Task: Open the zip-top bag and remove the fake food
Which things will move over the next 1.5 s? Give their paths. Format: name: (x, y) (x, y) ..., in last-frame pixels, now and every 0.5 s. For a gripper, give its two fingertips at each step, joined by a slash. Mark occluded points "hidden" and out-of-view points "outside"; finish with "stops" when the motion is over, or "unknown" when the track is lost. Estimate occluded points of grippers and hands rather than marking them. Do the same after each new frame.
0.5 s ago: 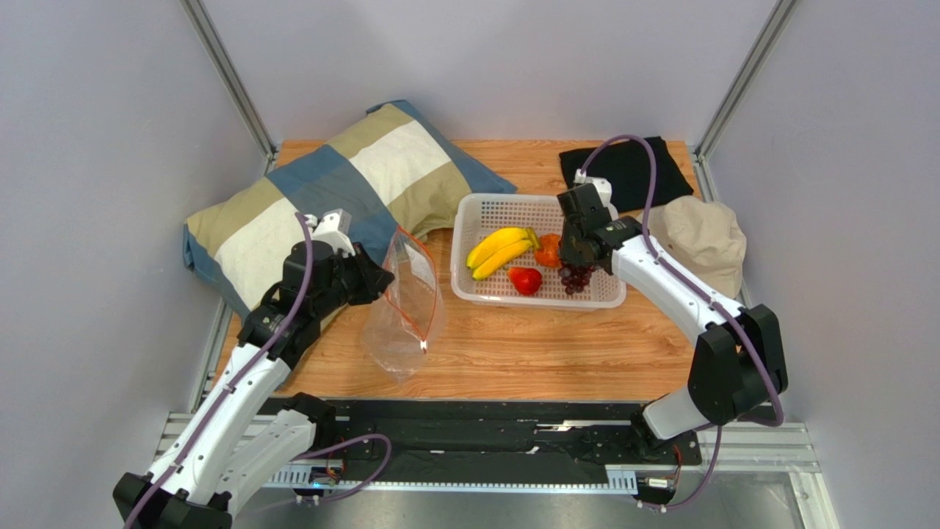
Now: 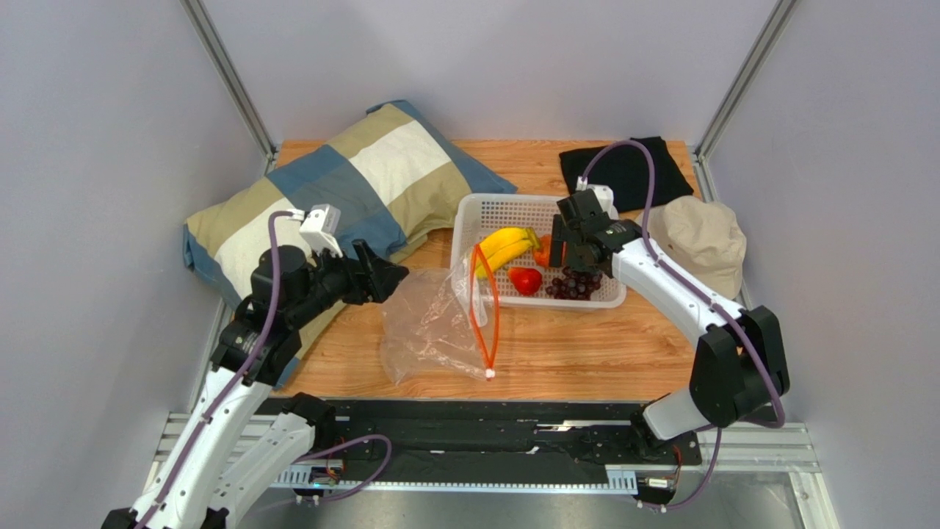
clear zip-top bag with orange zipper: (439, 319) (456, 343) stops
robot's left gripper: (379, 267)/(407, 268) (390, 279)/(412, 291) (379, 306)/(383, 354) (370, 345)/(347, 397)
robot's right gripper: (560, 260)/(598, 264) (544, 269)/(585, 270) (590, 303)/(615, 300) (542, 323)/(556, 316)

